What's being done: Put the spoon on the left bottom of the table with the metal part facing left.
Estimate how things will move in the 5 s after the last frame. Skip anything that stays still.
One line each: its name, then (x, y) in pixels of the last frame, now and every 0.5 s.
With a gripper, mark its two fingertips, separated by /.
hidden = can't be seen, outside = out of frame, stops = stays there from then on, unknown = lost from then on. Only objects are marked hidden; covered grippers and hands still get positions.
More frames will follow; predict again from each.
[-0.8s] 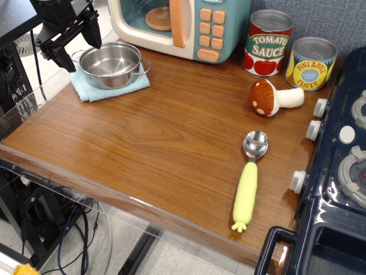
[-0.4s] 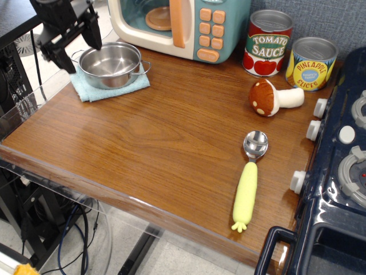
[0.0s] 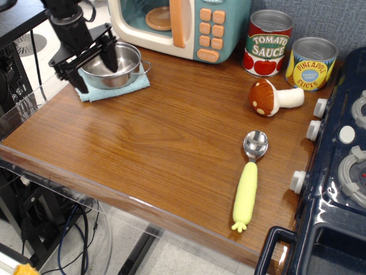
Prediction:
metal spoon with yellow-green handle: (248, 181) (248, 181) (248, 181) (248, 181) (251, 182) (255, 183) (244, 180) (245, 180) (229, 149) (186, 104) (148, 104)
black robot gripper: (85, 93)/(114, 72) (115, 105)/(151, 91) (145, 116)/(188, 111) (175, 139)/(223, 143) (203, 163)/(250, 172) (218, 176)/(266, 188) (225, 186)/(260, 195) (231, 186)/(257, 193) (217, 160)/(242, 162) (175, 119)/(200, 112) (141, 118)/(162, 108)

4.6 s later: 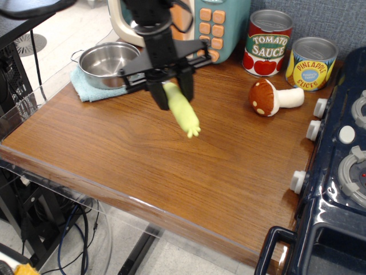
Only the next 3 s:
metal spoon with yellow-green handle: (174, 95) (142, 106) (110, 118) (85, 127) stops
black robot gripper: (164, 109)/(189, 100) (135, 120)/(156, 109) (105, 131)/(123, 119) (82, 139)/(97, 126) (83, 135)/(101, 118) (80, 122)/(104, 100) (79, 113)/(106, 89)

